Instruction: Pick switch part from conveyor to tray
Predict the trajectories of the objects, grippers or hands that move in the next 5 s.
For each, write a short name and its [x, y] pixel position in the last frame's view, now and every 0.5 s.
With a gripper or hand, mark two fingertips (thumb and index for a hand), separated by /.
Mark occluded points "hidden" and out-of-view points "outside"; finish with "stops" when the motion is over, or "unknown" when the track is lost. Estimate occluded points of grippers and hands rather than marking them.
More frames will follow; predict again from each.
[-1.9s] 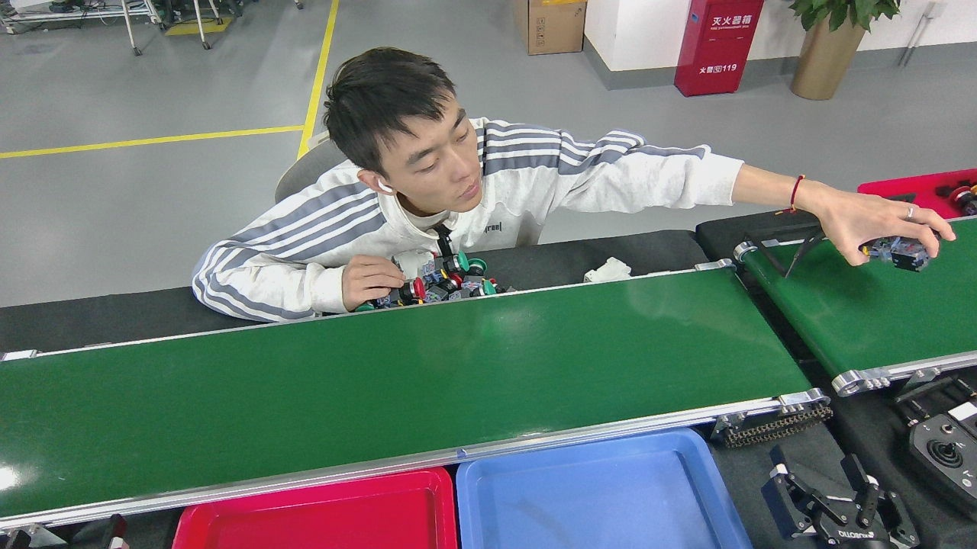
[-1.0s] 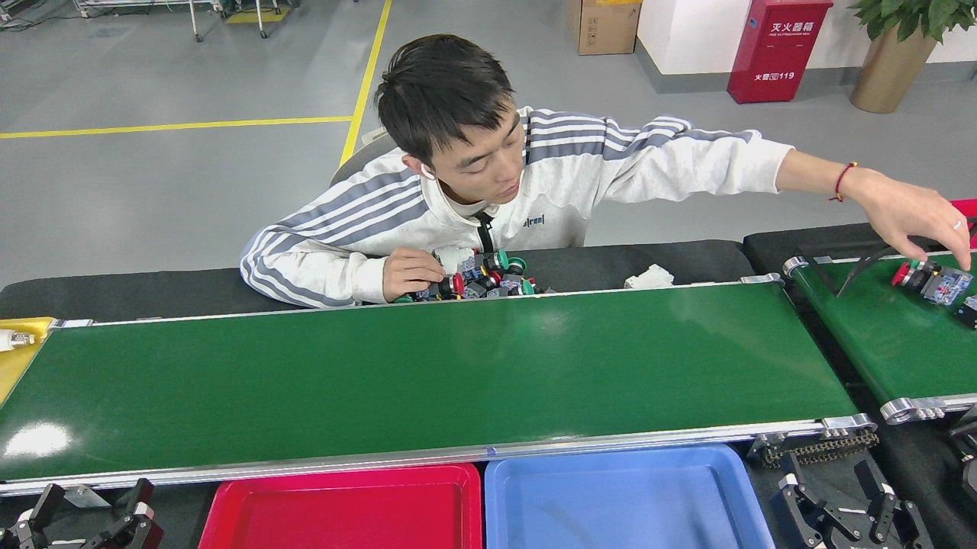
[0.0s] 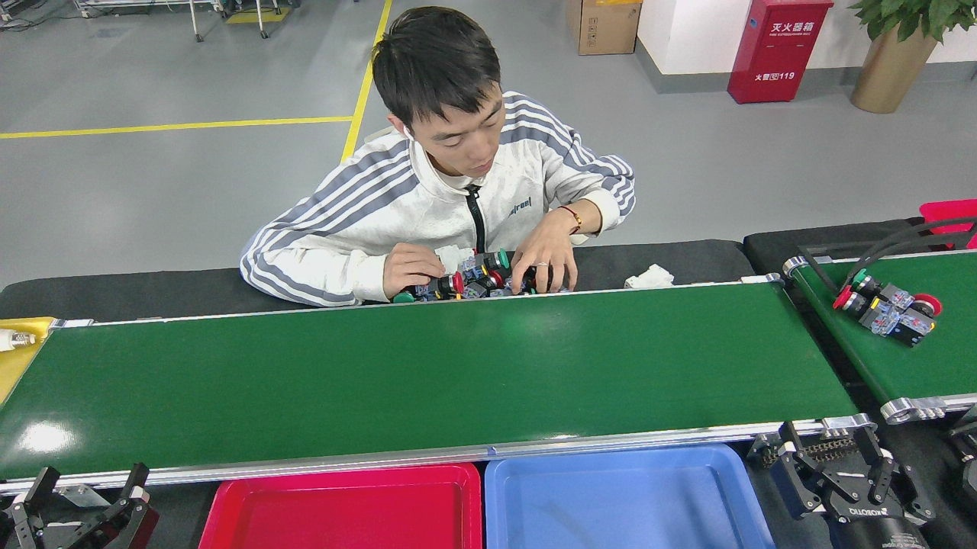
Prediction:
red push-button switch: [867, 310] [840, 336] [780, 355] [747, 356] [715, 358] [679, 358] [585, 365] [420, 436] [323, 538] [317, 547] [320, 547]
green push-button switch: [882, 290] [886, 313] [856, 330] [810, 346] [779, 349] [748, 351] [714, 352] [683, 355] [653, 358] [615, 358] [587, 360]
red push-button switch: [918, 320] [914, 345] [878, 359] [840, 385] [811, 393] [768, 393] [725, 393] [691, 395] [659, 398] [618, 399] [592, 401]
green push-button switch: [524, 282] [562, 281] [610, 257] [878, 238] [932, 298] [901, 318] [884, 331] [862, 350] [808, 359] [769, 359] [739, 362]
green push-button switch: [534, 274] [582, 280] [631, 266] [893, 256] [960, 291] [936, 319] [890, 331] [834, 332] [797, 338] [760, 338] [734, 341]
red push-button switch: [547, 284] [597, 282] [640, 259] [895, 237] [973, 311] [936, 310] [901, 301] [885, 314] [859, 336] [817, 357] [789, 367]
green push-button switch: [485, 267] [495, 267] [496, 267] [496, 267] [501, 272] [499, 275] [514, 276] [711, 274] [963, 293] [928, 336] [871, 353]
red push-button switch: [482, 285] [491, 285] [492, 285] [494, 285] [497, 286] [494, 287] [518, 285] [720, 274] [969, 277] [947, 315] [919, 324]
white circuit breaker: [649, 281] [661, 282] [661, 282] [661, 282] [661, 282] [664, 283] [663, 283] [664, 283] [668, 285] [664, 284] [804, 305]
white circuit breaker: [453, 262] [466, 261] [466, 261] [466, 261] [466, 261] [467, 261] stops
hand on the right: [516, 271]/[516, 291] [548, 271]/[567, 284] [592, 256]/[626, 269] [867, 263]/[900, 236] [937, 282]/[971, 292] [673, 259]/[678, 284] [507, 250]/[500, 273] [708, 270]/[713, 276] [862, 273]/[881, 272] [644, 271]/[687, 283] [786, 303]/[812, 299]
robot's left gripper: [58, 468]/[141, 466] [63, 446]/[146, 446] [64, 447]/[148, 447] [65, 447]/[148, 447] [64, 445]/[147, 445] [64, 447]/[146, 446] [62, 447]/[145, 446] [66, 430]/[147, 428] [70, 445]/[150, 441] [70, 455]/[150, 451] [70, 445]/[150, 441]
robot's right gripper: [863, 435]/[791, 428] [864, 422]/[792, 417] [867, 427]/[795, 422] [813, 399]/[744, 398] [767, 390]/[702, 388] [688, 353]/[655, 355] [636, 357]/[636, 357] [394, 419]/[343, 478] [527, 448]/[465, 483] [717, 443]/[644, 444] [623, 409]/[560, 416]

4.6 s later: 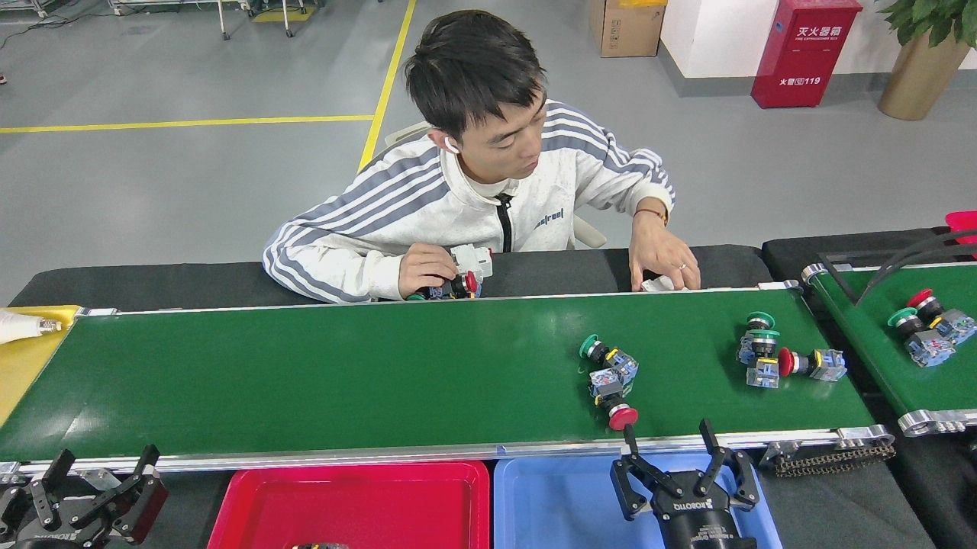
green push-button switch: [609, 358] [581, 360] [552, 361] [522, 362] [485, 363] [452, 363] [420, 364] [386, 366] [346, 368] [302, 373] [275, 373]
red push-button switch: [612, 400] [587, 401] [539, 416] [425, 479] [386, 544] [390, 543] [389, 543] [387, 543] [381, 544] stops
green push-button switch: [763, 360] [733, 362] [703, 365] [671, 366] [633, 366] [598, 368] [565, 367] [508, 392] [379, 487] [319, 506] [325, 503]
green push-button switch: [756, 339] [728, 341] [700, 343] [670, 343] [633, 343] [600, 345] [569, 345] [536, 345] [498, 348] [454, 350] [428, 351]
red push-button switch: [812, 364] [783, 367] [753, 369] [722, 370] [684, 370] [650, 370] [616, 365] [580, 366] [541, 365] [497, 366] [468, 368]
green push-button switch: [921, 337] [859, 358] [803, 374] [769, 375] [730, 374] [696, 377] [662, 377] [627, 379] [588, 377] [542, 376] [513, 379]
red push-button switch: [942, 317] [914, 326] [874, 341] [801, 370] [764, 370] [730, 374] [697, 374] [660, 375] [620, 373] [576, 371] [546, 374]
white circuit breaker: [664, 285] [840, 310] [971, 329] [943, 329] [899, 328] [857, 340] [825, 357] [789, 358] [748, 353] [703, 349] [677, 354]
white circuit breaker: [470, 261] [475, 262] [480, 262] [491, 261] [628, 272] [961, 332] [927, 333] [873, 335] [797, 334] [747, 328] [721, 333]
red mushroom push-button switch: [452, 285] [457, 285] [461, 285] [460, 285] [458, 285] [463, 285] [460, 284] [463, 283] [464, 281] [559, 275] [946, 285]
red push-button switch: [467, 287] [472, 287] [476, 287] [475, 287] [473, 287] [478, 287] [478, 286] [477, 284] [477, 279] [573, 276] [947, 282]
yellow push-button switch: hidden hidden hidden hidden hidden hidden hidden hidden hidden [581, 277] [960, 256]
green push-button switch: [423, 290] [428, 290] [432, 290] [431, 290] [428, 289] [432, 288] [432, 285] [432, 284] [431, 285] [547, 274] [957, 294]
hand on the left: [449, 259]/[456, 278] [454, 260]/[462, 278] [458, 261]/[465, 278] [457, 261]/[463, 278] [453, 263]/[458, 279] [450, 256]/[456, 274] [415, 231]/[426, 253] [428, 232]/[438, 251] [428, 224]/[435, 246] [428, 231]/[434, 252] [448, 259]/[453, 279]
hand on the right: [637, 288]/[679, 288] [825, 306]/[847, 302] [869, 303]/[875, 302] [498, 241]/[507, 262] [617, 264]/[629, 277] [862, 308]/[870, 302] [481, 254]/[493, 279] [439, 272]/[450, 297] [417, 274]/[436, 297] [526, 267]/[552, 284] [912, 288]/[974, 273]
robot's left gripper: [70, 454]/[150, 450] [70, 444]/[149, 441] [66, 444]/[147, 441] [75, 444]/[154, 443] [91, 456]/[167, 455] [100, 446]/[175, 447] [101, 444]/[176, 445] [101, 444]/[176, 445] [121, 443]/[194, 447] [210, 405]/[276, 414] [229, 381]/[291, 385]
robot's right gripper: [704, 424]/[633, 428] [610, 403]/[552, 410] [545, 400]/[544, 400] [443, 454]/[394, 514] [721, 434]/[656, 439] [648, 396]/[586, 403] [565, 368]/[552, 371] [509, 374]/[508, 375] [436, 428]/[376, 475] [702, 435]/[633, 437] [598, 388]/[539, 408]

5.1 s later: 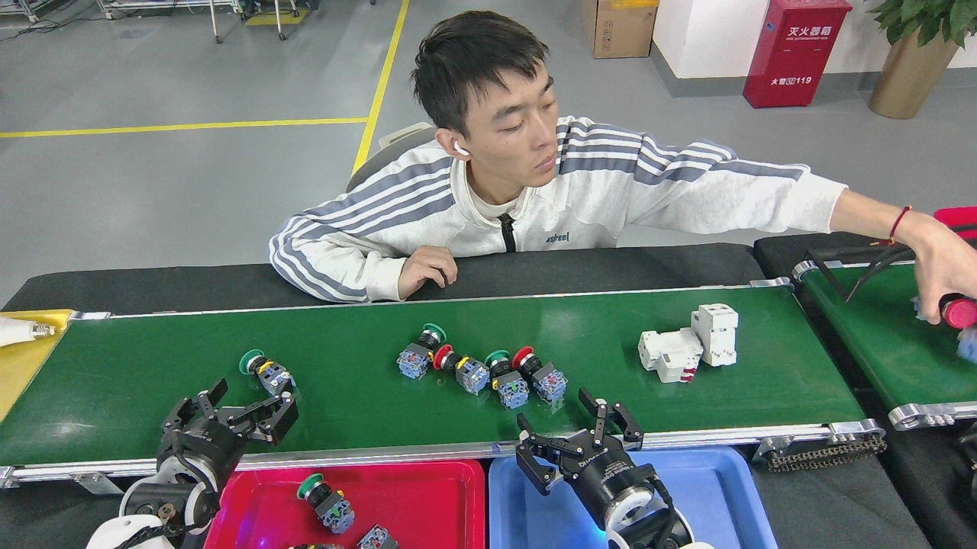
green push-button switch: [269, 374] [244, 366] [290, 370] [285, 507] [280, 536] [282, 535] [285, 531] [285, 531] [280, 537] [281, 546] [283, 547]
green push-button switch: [325, 503] [332, 497] [341, 493] [342, 494] [335, 498] [339, 497] [343, 494] [342, 494] [334, 499] stops
green push-button switch: [421, 351] [395, 349] [372, 346] [342, 347] [301, 353] [274, 352] [249, 350] [218, 351] [172, 358] [136, 363] [104, 362]
red push-button switch: [461, 369] [430, 365] [400, 366] [367, 370] [326, 376] [297, 375] [270, 372] [237, 373] [191, 381] [154, 386] [122, 384]
green push-button switch: [507, 380] [472, 368] [440, 369] [397, 411] [352, 422] [320, 421] [292, 419] [276, 425] [247, 455] [291, 496] [306, 506]
red push-button switch: [539, 374] [507, 371] [468, 379] [418, 485] [411, 506] [413, 504] [417, 501] [416, 501] [410, 505] stops
white circuit breaker: [670, 354] [642, 355] [622, 360] [590, 360] [550, 361] [520, 361] [493, 360] [460, 361] [416, 365] [381, 368] [347, 369]
white circuit breaker: [714, 334] [686, 334] [666, 340] [634, 341] [594, 342] [564, 343] [535, 342] [533, 351] [582, 441] [618, 495] [629, 509]
red mushroom push-button switch: [965, 322] [914, 335] [867, 352] [805, 366] [759, 368] [730, 369] [700, 370] [667, 370] [623, 369] [587, 370] [553, 371]
red push-button switch: [947, 307] [944, 319] [914, 331] [835, 353] [792, 355] [763, 357] [733, 359] [701, 359] [658, 358] [622, 357] [588, 358]
yellow push-button switch: hidden [975, 306] [955, 324] [913, 329] [857, 337] [809, 339] [781, 342] [750, 344] [707, 342] [671, 342] [637, 343]
green push-button switch: [974, 345] [962, 365] [940, 377] [870, 410] [814, 515] [812, 535] [815, 536] [815, 535] [811, 520] [826, 476] [758, 372]
hand on the left: [449, 261]/[455, 281] [453, 256]/[459, 276] [480, 210]/[482, 233] outside outside outside outside outside outside outside outside
hand on the right: [931, 320]/[975, 305] [816, 254]/[866, 260] [542, 195]/[534, 198] outside [488, 244]/[479, 253] [494, 245]/[483, 253] [556, 210]/[547, 220] [697, 296]/[700, 326] [808, 475]/[809, 501] [823, 445]/[840, 459] [741, 307]/[763, 322]
robot's left gripper: [227, 383]/[287, 385] [244, 365]/[271, 364] [300, 370]/[302, 371] [256, 442]/[300, 478] [140, 450]/[204, 462] [226, 419]/[276, 457] [254, 405]/[297, 435] [282, 422]/[284, 424] [200, 447]/[252, 480] [169, 444]/[230, 465] [109, 394]/[175, 393]
robot's right gripper: [580, 394]/[524, 417] [514, 366]/[470, 387] [467, 380]/[466, 381] [427, 453]/[378, 515] [695, 471]/[628, 480] [657, 383]/[592, 390] [546, 334]/[525, 339] [517, 339]/[517, 339] [600, 447]/[565, 484] [681, 417]/[621, 437] [694, 433]/[628, 434]

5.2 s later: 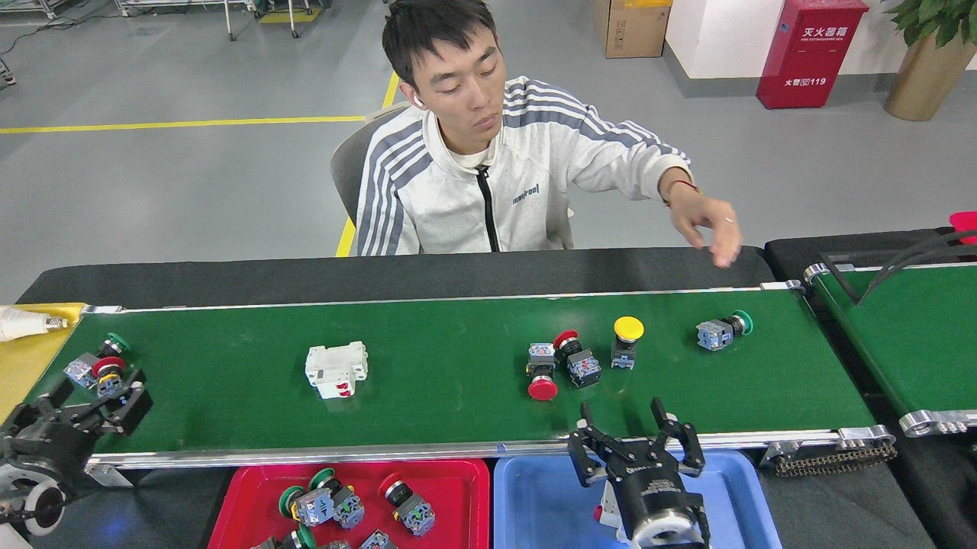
red push-button switch: [319, 547] [312, 547] [317, 547] [330, 545] [335, 544] [331, 546] [332, 545] [339, 543] [360, 535] [383, 526] [377, 531]
green push-button switch: [284, 546] [276, 547] [280, 545] [290, 539] [297, 539] [296, 543] [297, 542] [302, 539] [319, 527] [344, 516] [334, 521]
red push-button switch: [377, 547] [370, 547] [375, 547] [386, 546] [391, 546] [388, 547] [388, 547] [393, 544] [416, 537] [442, 532] [432, 534]
green push-button switch: [337, 499] [330, 500] [334, 498] [347, 492] [357, 490] [359, 491] [359, 490] [365, 485] [388, 475] [416, 466] [406, 470]
green push-button switch: [95, 361] [53, 368] [23, 380] [29, 367] [34, 363] [25, 368] [28, 366] [40, 359] [85, 336] [140, 308] [125, 314]
red push-button switch: [111, 383] [68, 388] [104, 373] [211, 404] [264, 479] [261, 517] [267, 516] [272, 512] [297, 498] [327, 479] [319, 486]
green push-button switch: [307, 505] [299, 508] [304, 504] [318, 497] [327, 499] [330, 508] [330, 507] [336, 503] [359, 491] [387, 477] [378, 483]
red push-button switch: [408, 505] [399, 505] [404, 502] [416, 500] [419, 500] [412, 503] [412, 502] [417, 498] [439, 492] [465, 487] [456, 492]
white circuit breaker: [336, 369] [294, 374] [266, 372] [255, 363] [228, 362] [190, 365] [162, 364] [149, 358] [192, 322] [280, 262] [295, 294]
white circuit breaker: [629, 508] [623, 509] [627, 508] [638, 509] [643, 511] [639, 511] [638, 511] hidden hidden hidden [685, 529]
red mushroom push-button switch: [542, 371] [498, 371] [468, 372] [452, 371] [423, 373] [385, 374] [354, 373] [330, 370] [327, 359] [336, 343] [294, 344]
red push-button switch: [577, 358] [535, 357] [512, 357] [475, 415] [441, 514] [456, 532] [457, 531] [462, 528] [480, 525] [503, 524] [493, 528]
yellow push-button switch: [626, 343] [582, 341] [551, 335] [537, 335] [509, 336] [472, 337] [441, 336] [417, 334] [412, 328] [420, 320] [379, 319]
green push-button switch: [724, 329] [685, 333] [656, 335] [645, 342] [618, 343] [581, 343] [550, 343] [529, 340] [531, 332] [531, 353] [466, 430]
hand on the right: [701, 246]/[722, 264] [490, 245]/[489, 256] [477, 244]/[472, 255] [495, 244]/[489, 255] [502, 244]/[496, 255] [498, 244]/[492, 255] [498, 244]/[492, 255] [504, 244]/[498, 254] [530, 243]/[523, 254] [568, 245]/[556, 254] [556, 242]/[541, 250]
robot's left gripper: [72, 382]/[140, 375] [59, 391]/[103, 381] [88, 387]/[102, 384] [207, 412]/[233, 425] [217, 433]/[266, 470] [139, 440]/[204, 452] [117, 373]/[179, 374] [119, 369]/[151, 366] [181, 352]/[197, 350] [300, 293]/[313, 300] [279, 317]/[292, 326]
robot's right gripper: [652, 403]/[588, 408] [577, 357]/[518, 368] [515, 362]/[514, 363] [499, 410]/[482, 421] [473, 442]/[415, 492] [716, 463]/[641, 458] [617, 371]/[553, 375] [553, 340]/[497, 356] [563, 324]/[511, 339] [545, 330]/[544, 330] [516, 383]/[462, 427]

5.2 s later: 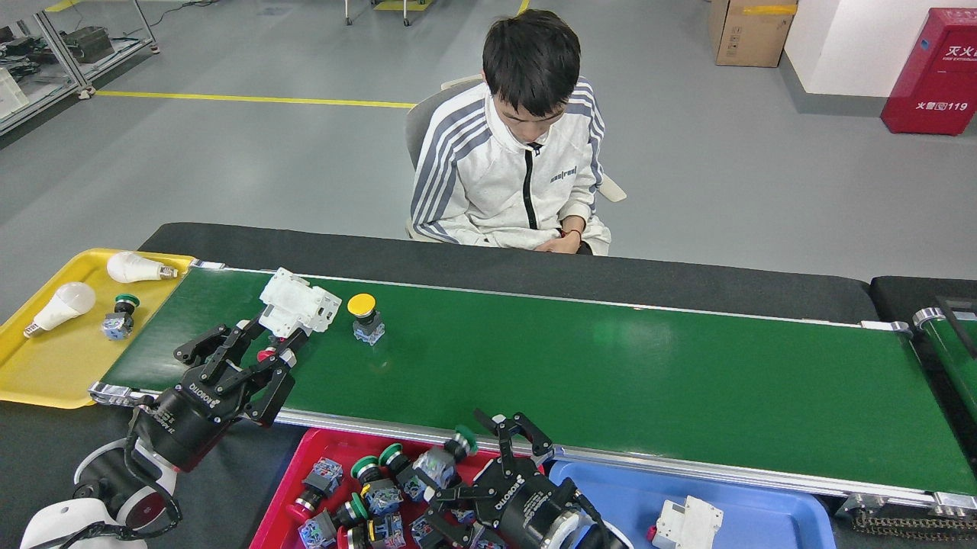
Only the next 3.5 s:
red push-button switch: [376, 532] [353, 543] [344, 547] [355, 544] [357, 544] hidden hidden hidden
green push-button switch: [331, 523] [312, 536] [308, 540] [316, 537] [316, 537] [297, 546] [283, 547] [278, 547]
red push-button switch: [429, 535] [408, 545] [400, 547] [411, 547] [412, 547] hidden hidden hidden
green push-button switch: [403, 471] [375, 481] [368, 487] [377, 484] [379, 483] [354, 493] [339, 499] [335, 500]
green push-button switch: [121, 316] [70, 342] [43, 357] [63, 347] [69, 343] [21, 367] [2, 384] [0, 389]
red push-button switch: [316, 488] [289, 505] [280, 513] [291, 509] [293, 508] [268, 520] [255, 529] [251, 531]
green push-button switch: [376, 485] [348, 499] [339, 508] [351, 503] [353, 502] [328, 514] [313, 521] [309, 523]
red push-button switch: [453, 494] [431, 499] [423, 504] [434, 501] [435, 502] [413, 509] [400, 513] [397, 514]
white circuit breaker: [299, 305] [316, 366] [481, 504] hidden hidden hidden hidden hidden
white circuit breaker: [685, 529] [658, 521] [654, 517] [667, 520] [669, 520] [644, 513] [629, 509] [626, 508]
red mushroom push-button switch: [279, 345] [215, 358] [164, 369] [152, 360] [125, 355] [52, 378] [10, 398] [0, 406]
red push-button switch: [490, 529] [475, 533] [468, 536] [480, 534] [481, 534] [459, 536] [447, 539] [443, 540]
yellow push-button switch: [365, 319] [301, 327] [253, 337] [239, 331] [214, 329] [145, 346] [86, 357] [45, 361]
green push-button switch: [444, 456] [408, 504] [401, 513] [413, 510] [415, 508] [391, 516] [377, 520] [374, 522]
hand on the right: [553, 241]/[536, 249] [519, 241]/[502, 249] [502, 241]/[484, 250] [514, 241]/[497, 250] [516, 241]/[499, 250] [489, 242]/[478, 252] [470, 243]/[452, 253] [464, 244]/[444, 253]
robot's left gripper: [285, 319]/[299, 328] [302, 393]/[315, 404] [471, 547]/outside outside [320, 401]/[375, 432] [118, 415]/[185, 422] [95, 479]/[163, 490] [79, 482]/[151, 484]
robot's right gripper: [475, 416]/[422, 470] [709, 355]/[638, 370] outside/[913, 458] [975, 455]/[894, 450] [937, 442]/[861, 442] [897, 431]/[825, 436] [867, 429]/[796, 435] [866, 432]/[795, 437]

